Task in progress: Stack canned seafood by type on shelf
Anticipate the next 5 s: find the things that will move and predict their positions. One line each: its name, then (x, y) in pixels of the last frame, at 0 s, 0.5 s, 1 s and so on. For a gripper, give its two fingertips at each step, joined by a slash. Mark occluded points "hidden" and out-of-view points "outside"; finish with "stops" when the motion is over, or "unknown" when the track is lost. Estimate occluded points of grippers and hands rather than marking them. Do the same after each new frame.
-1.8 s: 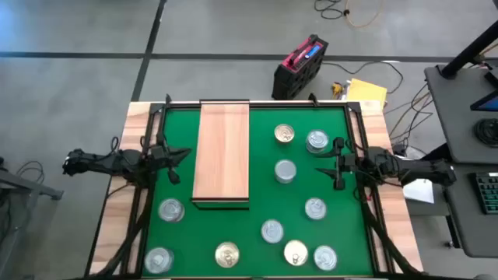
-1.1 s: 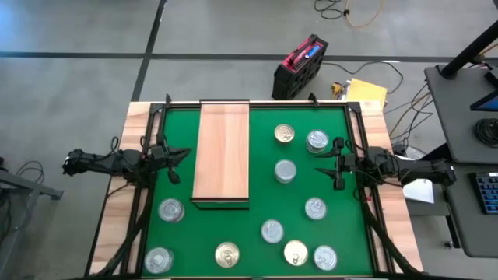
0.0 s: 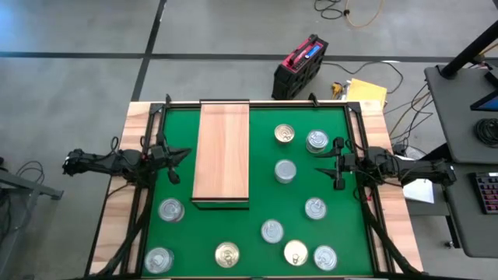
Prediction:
robot's left gripper: (192, 150)/(192, 150) (192, 150)/(192, 150) (192, 150)/(192, 150) (188, 145)/(188, 145) (190, 145)/(190, 145) (197, 148)/(197, 148) (205, 160)/(205, 160) (195, 170)/(195, 170) (182, 195)/(182, 195) (169, 200)/(169, 200) (164, 210)/(164, 210)
robot's right gripper: (312, 170)/(312, 160) (312, 170)/(312, 160) (312, 170)/(312, 160) (314, 166)/(313, 157) (314, 153)/(315, 144) (313, 158)/(313, 149) (313, 159)/(313, 151) (313, 159)/(313, 151) (313, 156)/(313, 148) (314, 146)/(317, 139) (314, 146)/(315, 141)

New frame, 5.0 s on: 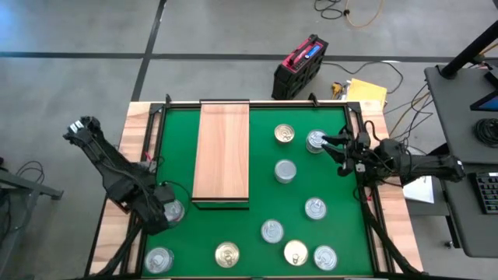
pink-labelled silver can: (170, 210) (171, 211) (173, 213) (175, 216) stops
silver pull-tab can: (173, 210) (173, 211) (175, 213) (177, 216) stops
robot's left gripper: (163, 210)/(163, 210) (170, 212)/(170, 212) (172, 211)/(172, 211) (178, 222)/(178, 222) (177, 221)/(177, 221) (171, 207)/(171, 207) (172, 211)/(172, 211) (171, 205)/(173, 208) (167, 203)/(171, 211) (170, 202)/(172, 211) (173, 208)/(175, 214)

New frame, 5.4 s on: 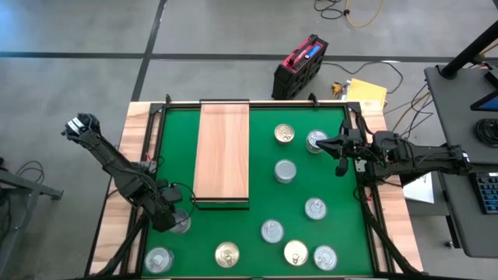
robot's left gripper: (174, 211)/(174, 211) (173, 209)/(173, 209) (173, 209)/(173, 209) (174, 224)/(174, 224) (174, 229)/(174, 229) (174, 219)/(174, 219) (176, 222)/(176, 222) (178, 227)/(178, 227) stops

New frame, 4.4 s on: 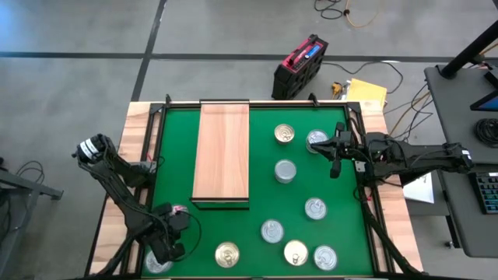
robot's left gripper: (179, 233)/(179, 233) (177, 233)/(177, 233) (178, 225)/(178, 225) (173, 215)/(173, 215) (172, 214)/(172, 214) (172, 209)/(174, 213) stops

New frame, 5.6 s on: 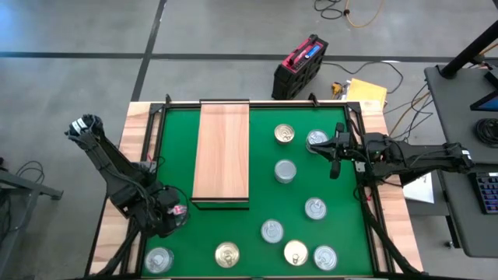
pink-labelled silver can: (176, 216) (176, 216) (176, 216) (174, 212) (171, 198) (176, 176) (182, 160) (191, 151) (202, 143) (211, 144) (220, 151)
robot's left gripper: (175, 208)/(178, 217) (176, 210)/(179, 219) (176, 212)/(178, 218) (174, 211)/(176, 217) (165, 192)/(167, 198) (175, 171)/(178, 176) (177, 156)/(181, 162) (187, 147)/(192, 151) (201, 139)/(205, 143) (208, 139)/(211, 143) (219, 148)/(222, 153)

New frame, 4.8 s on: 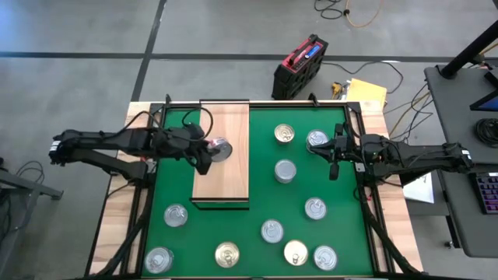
robot's left gripper: (217, 146)/(220, 151) (219, 150)/(221, 154) (220, 148)/(222, 152) (217, 145)/(219, 149) (209, 147)/(211, 150) (207, 148)/(209, 150) (209, 149)/(211, 152) stops

